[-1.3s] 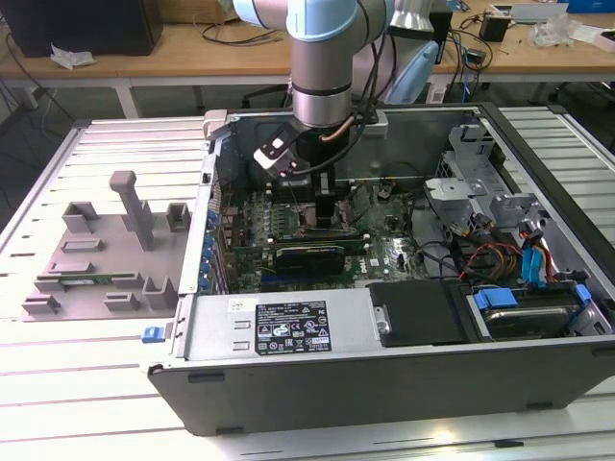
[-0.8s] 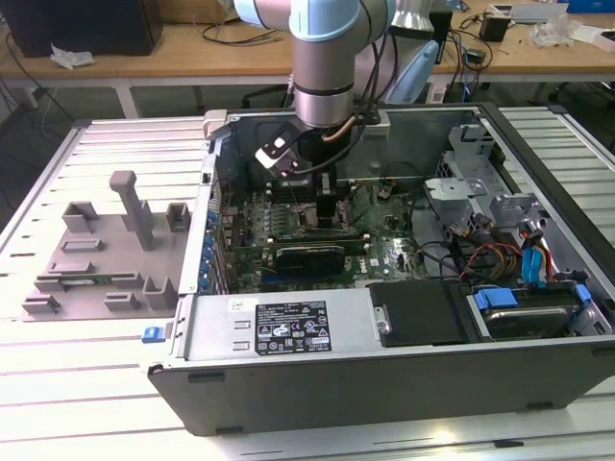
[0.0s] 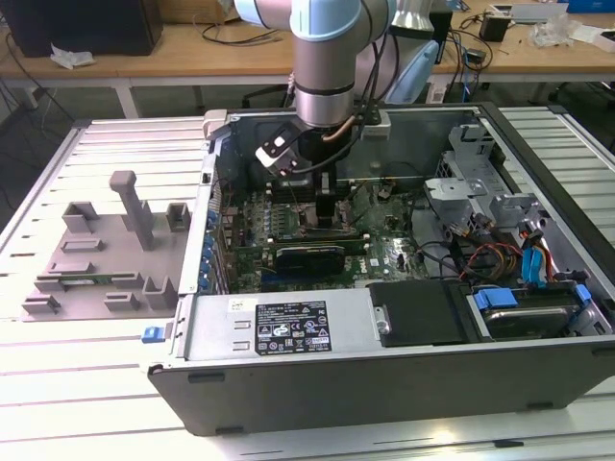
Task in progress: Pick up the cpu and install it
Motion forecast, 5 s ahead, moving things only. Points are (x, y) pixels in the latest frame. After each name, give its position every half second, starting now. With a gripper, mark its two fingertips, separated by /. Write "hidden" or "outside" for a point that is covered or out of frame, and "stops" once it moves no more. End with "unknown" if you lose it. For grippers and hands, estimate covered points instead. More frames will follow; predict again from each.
gripper: (325, 227)/(324, 209) (325, 227)/(324, 209) (326, 227)/(325, 209) (326, 227)/(326, 209) (328, 227)/(325, 209) (328, 227)/(325, 209) (329, 224)/(325, 206) (329, 222)/(325, 204) (329, 222)/(325, 204) (327, 216)/(327, 211) (327, 213)/(327, 213)

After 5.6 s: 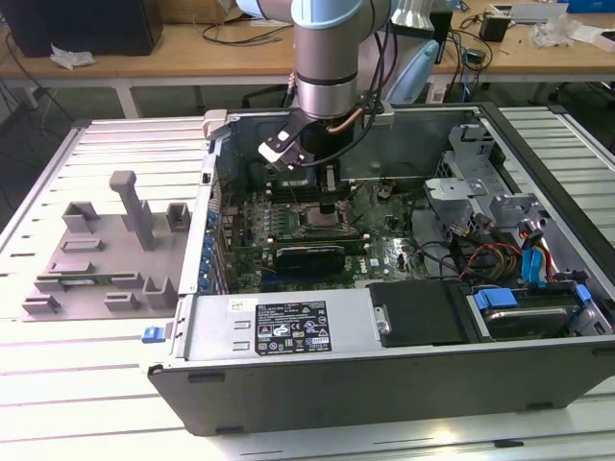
gripper: (326, 214)/(326, 214) (325, 219)/(325, 219) (325, 220)/(325, 219) (325, 216)/(325, 216) (326, 207)/(326, 207) (326, 198)/(326, 198) (327, 192)/(327, 192) stops

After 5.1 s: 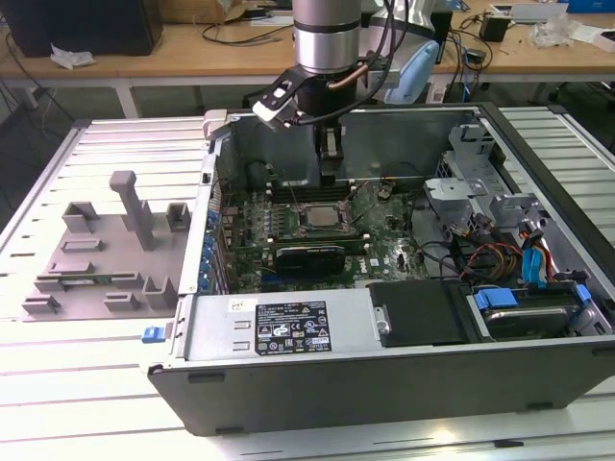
metal CPU socket retention bracket: (359, 204) (359, 204) (359, 204) (359, 204) (359, 204) (359, 204) (359, 204) (358, 203) (354, 201) (350, 200) (347, 200)
gripper: (327, 188)/(327, 187) (331, 187)/(331, 187) (343, 187)/(343, 187) (360, 186)/(360, 186) (374, 185)/(374, 185) (384, 187)/(384, 187) (385, 193)/(385, 193) (382, 197)/(382, 197) (375, 197)/(374, 197) (369, 197)/(369, 197) (364, 198)/(364, 197)

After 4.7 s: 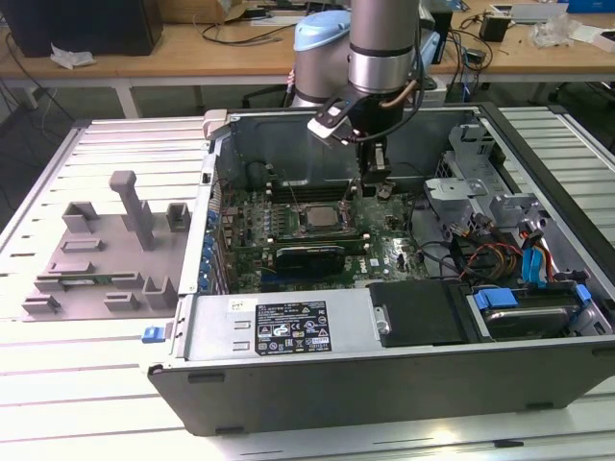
metal CPU socket retention bracket: (348, 200) (347, 200) (345, 200) (344, 200) (343, 200) (335, 207) (327, 214) stops
gripper: (367, 197)/(367, 197) (363, 198)/(363, 198) (360, 199)/(360, 198) (358, 199)/(358, 199) (355, 200)/(355, 200) (350, 201)/(350, 201) (348, 201)/(348, 201) (345, 202)/(345, 202) (338, 204)/(338, 204) (332, 209)/(332, 209) (329, 211)/(329, 210)

